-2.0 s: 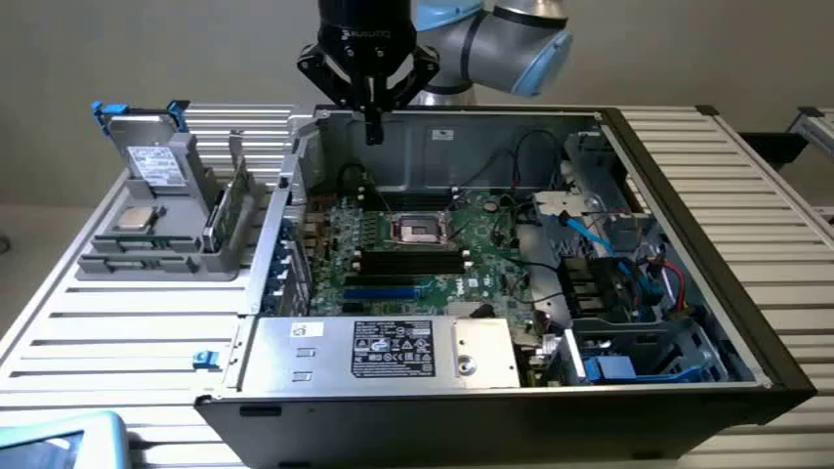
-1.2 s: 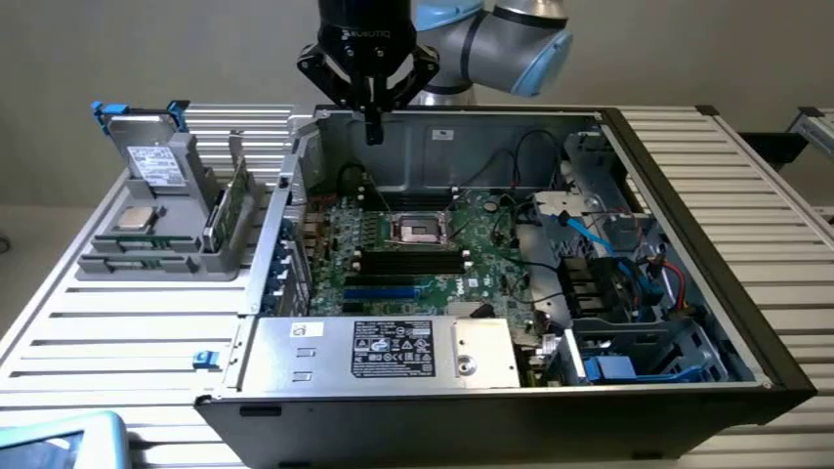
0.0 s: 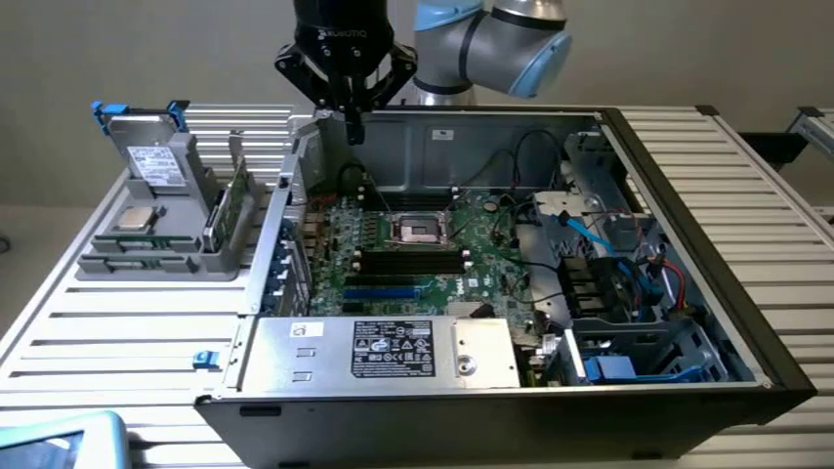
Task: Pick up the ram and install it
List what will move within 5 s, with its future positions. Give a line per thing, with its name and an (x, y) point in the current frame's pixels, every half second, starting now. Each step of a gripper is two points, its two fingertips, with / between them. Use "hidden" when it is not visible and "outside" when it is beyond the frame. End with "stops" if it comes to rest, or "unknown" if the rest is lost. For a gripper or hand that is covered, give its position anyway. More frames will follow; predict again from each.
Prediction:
gripper: (355, 138)/(354, 138) (335, 138)/(334, 138) (313, 138)/(312, 138) (292, 138)/(291, 138) (271, 138)/(270, 138) (249, 138)/(248, 138) (227, 138)/(226, 138) (204, 138)/(204, 138) (182, 138)/(181, 138) (160, 138)/(159, 138) (139, 138)/(138, 138)

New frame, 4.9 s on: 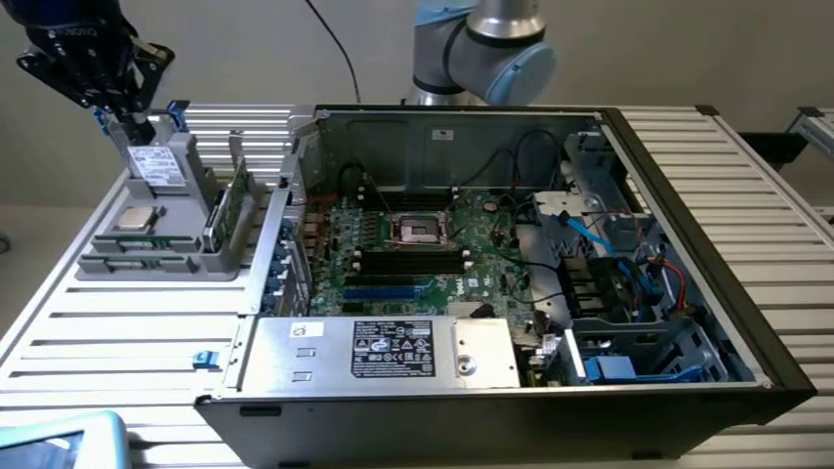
gripper: (143, 138)/(142, 138) (127, 137)/(126, 137) (112, 135)/(111, 135) (93, 133)/(92, 133) stops

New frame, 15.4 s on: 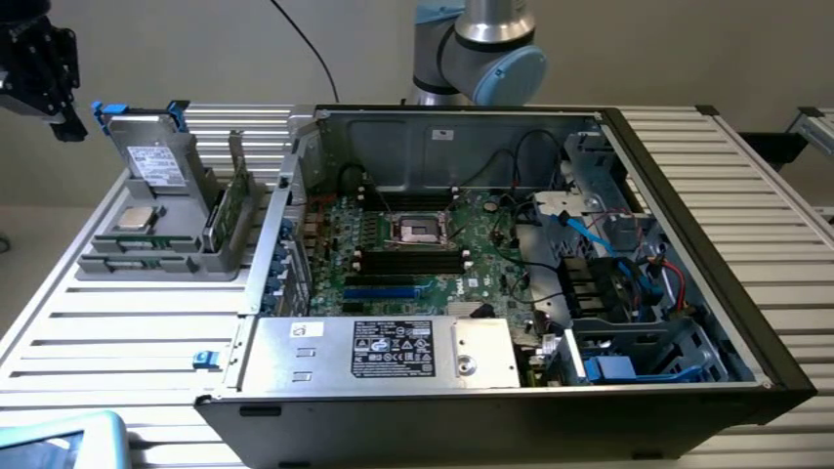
gripper: (73, 135)/(73, 136) (74, 135)/(72, 136) (78, 129)/(67, 142) (80, 126)/(65, 144) (81, 127)/(67, 145) (83, 129)/(69, 147) (85, 133)/(71, 151) (89, 140)/(74, 158) (95, 148)/(81, 167) (103, 155)/(90, 174) (108, 161)/(95, 180)

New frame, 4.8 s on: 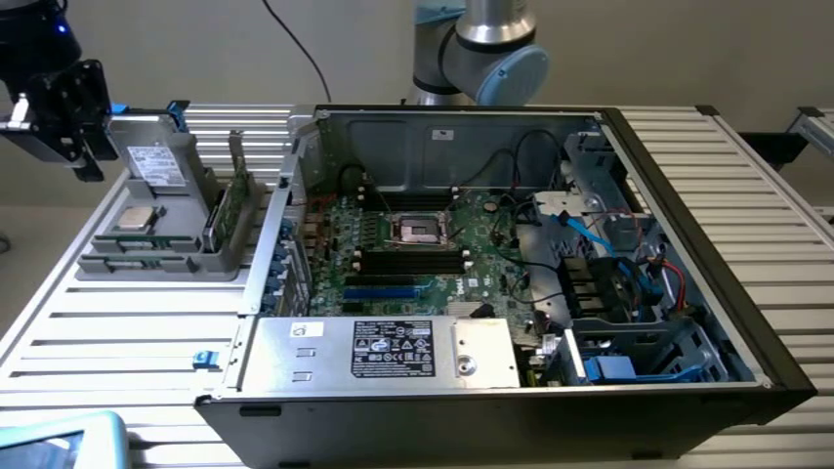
gripper: (106, 159)/(93, 178) (110, 165)/(97, 184) (114, 171)/(101, 190) (117, 178)/(105, 197) (121, 184)/(109, 203) (124, 190)/(112, 209) (127, 196)/(116, 215) (131, 201)/(119, 220) (135, 206)/(123, 226) (137, 213)/(126, 233) (139, 219)/(128, 238)

